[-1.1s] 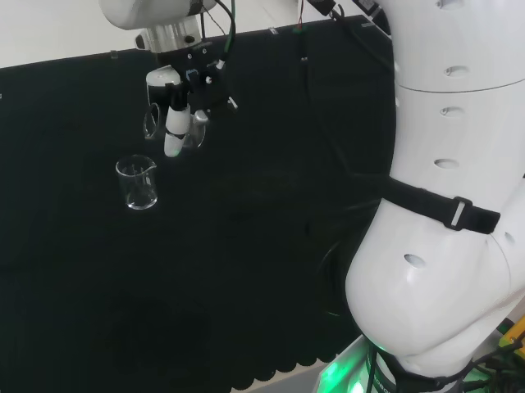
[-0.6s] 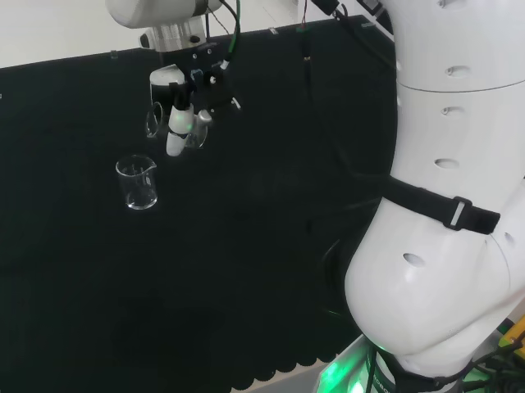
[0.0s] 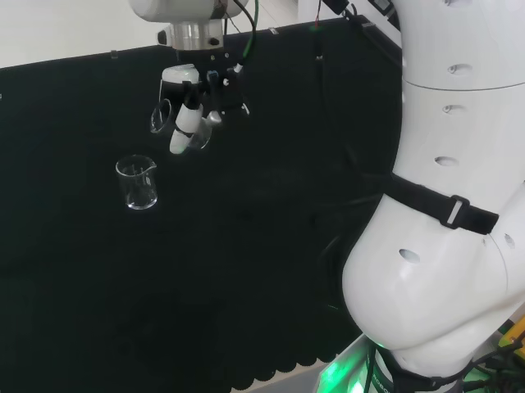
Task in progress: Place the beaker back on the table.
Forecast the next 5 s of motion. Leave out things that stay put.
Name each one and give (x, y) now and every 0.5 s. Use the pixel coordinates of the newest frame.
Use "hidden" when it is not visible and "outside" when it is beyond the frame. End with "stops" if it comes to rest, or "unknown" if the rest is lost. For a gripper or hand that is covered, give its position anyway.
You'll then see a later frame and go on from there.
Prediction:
clear glass beaker: (182, 126) (187, 132) (191, 136) (192, 142) (191, 148) (192, 153) (193, 155) (194, 156) stops
robot's hand: (168, 133) (172, 138) (175, 140) (175, 147) (174, 152) (175, 154) (175, 157) stops

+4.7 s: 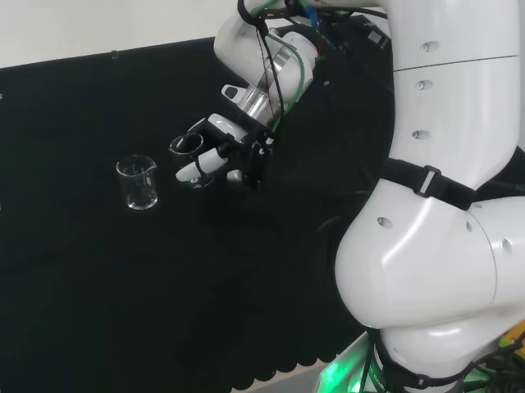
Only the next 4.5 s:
robot's hand: (176, 159) (178, 159) (177, 159) (175, 163) (175, 168) (182, 164) (187, 166) (184, 162) (184, 159) (189, 151)

